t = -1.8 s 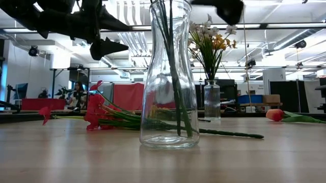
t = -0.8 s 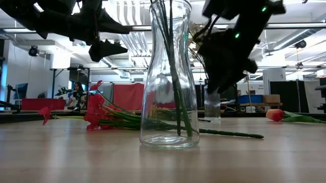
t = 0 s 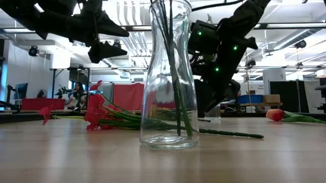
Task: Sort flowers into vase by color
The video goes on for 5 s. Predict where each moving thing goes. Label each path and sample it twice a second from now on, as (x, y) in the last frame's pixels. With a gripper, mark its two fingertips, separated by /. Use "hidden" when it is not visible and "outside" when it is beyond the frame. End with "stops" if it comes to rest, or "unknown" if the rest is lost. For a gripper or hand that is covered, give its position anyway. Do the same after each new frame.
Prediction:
yellow flower bunch: (171, 115) (171, 115) (173, 115) (194, 117) (216, 118) (224, 119) (224, 119) (221, 118) (215, 102) (208, 50) (209, 16)
robot's left gripper: (127, 53)/(129, 37) (127, 53)/(129, 37) (127, 53)/(129, 37) (127, 53)/(129, 37) (128, 51)/(129, 35) (128, 50)/(130, 34) (128, 48)/(130, 32) (128, 48)/(130, 31) (128, 49)/(130, 32) (134, 36)/(132, 18) (160, 49)/(162, 44)
robot's right gripper: (201, 111)/(207, 109) (201, 118)/(206, 118) (208, 123)/(208, 123) (273, 110)/(273, 110) (302, 107)/(306, 110) (230, 104)/(242, 112) (222, 120)/(232, 121) (215, 132)/(220, 130) (211, 105)/(211, 105) (199, 49)/(199, 50) (206, 9)/(206, 9)

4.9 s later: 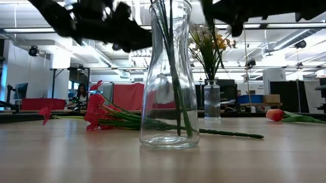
yellow flower bunch: (209, 16) (212, 14) (214, 14) (214, 16) (214, 17) (214, 18) (214, 18) (219, 17) stops
robot's left gripper: (155, 44)/(157, 37) (183, 68)/(189, 64) (194, 74)/(203, 71) (201, 82)/(212, 78) (207, 86)/(220, 81) (208, 86)/(221, 82) (207, 87)/(220, 84) stops
robot's right gripper: (204, 12)/(204, 13) outside (212, 9)/(212, 9) (211, 16)/(211, 16) (211, 17)/(211, 17) (211, 17)/(211, 17) (211, 18)/(211, 18) (215, 20)/(216, 20) stops

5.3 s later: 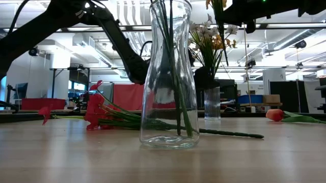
yellow flower bunch: (220, 18) (220, 18) (219, 21) (219, 25) (221, 28) (222, 32) (222, 35) (221, 39) (215, 46) (215, 50) (216, 50)
robot's left gripper: (209, 88)/(222, 84) (209, 89)/(220, 87) (210, 90)/(219, 88) stops
robot's right gripper: (216, 19)/(216, 19) (216, 19)/(216, 20) (217, 20)/(217, 20) (217, 29)/(218, 29) (217, 29)/(217, 29) (222, 32)/(222, 32) (219, 36)/(220, 37) (216, 43)/(216, 43) (212, 55)/(212, 55) (212, 66)/(212, 66) (211, 64)/(214, 64)

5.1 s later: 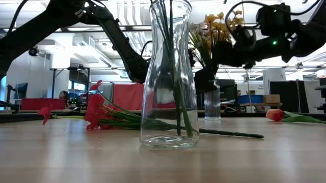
robot's left gripper: (210, 92)/(218, 90) (210, 92)/(218, 90) (210, 92)/(218, 90) (210, 92)/(218, 90) (209, 93)/(219, 90) (207, 94)/(217, 92) (194, 98)/(204, 95) (182, 93)/(190, 89) (180, 78)/(187, 72) (176, 59)/(182, 53) (155, 35)/(157, 25)
robot's right gripper: (211, 61)/(215, 62) (215, 53)/(217, 53) (215, 59)/(215, 59) (217, 51)/(221, 53) (222, 51)/(227, 55) (231, 66)/(237, 71) (249, 72)/(255, 79) (272, 77)/(280, 84) (282, 81)/(292, 88) (299, 102)/(311, 103) (306, 115)/(315, 113)

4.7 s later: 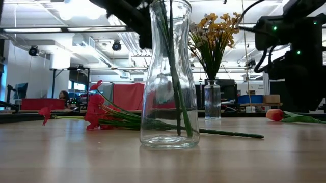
red tulip: (296, 118) (297, 118) (262, 70) (229, 30) (210, 27) (190, 25) (176, 33) (175, 45) stops
robot's left gripper: (171, 52)/(175, 45) (142, 25)/(143, 13) (122, 13)/outside (120, 13)/outside (120, 13)/outside (120, 13)/outside (120, 14)/outside (120, 14)/outside (120, 14)/outside (121, 18)/outside (124, 21)/outside
robot's right gripper: (304, 109)/(315, 108) (306, 119)/(309, 118) (291, 105)/(292, 105) (214, 2)/(214, 2) outside outside outside outside (205, 63)/(207, 70) (206, 124)/(201, 124) (229, 128)/(228, 128)

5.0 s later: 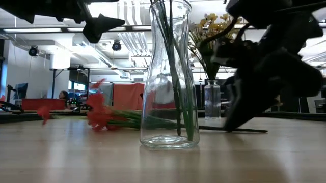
red flower bunch: (134, 118) (188, 119) (210, 119) (210, 117) (206, 74) (204, 26) (206, 8) (195, 5) (176, 7) (174, 22) (175, 36)
robot's right gripper: (229, 128)/(228, 128) (318, 110)/(317, 110) (262, 105)/(257, 107) (245, 126)/(243, 123) (226, 83)/(226, 83) (209, 33)/(209, 33) outside outside outside outside outside

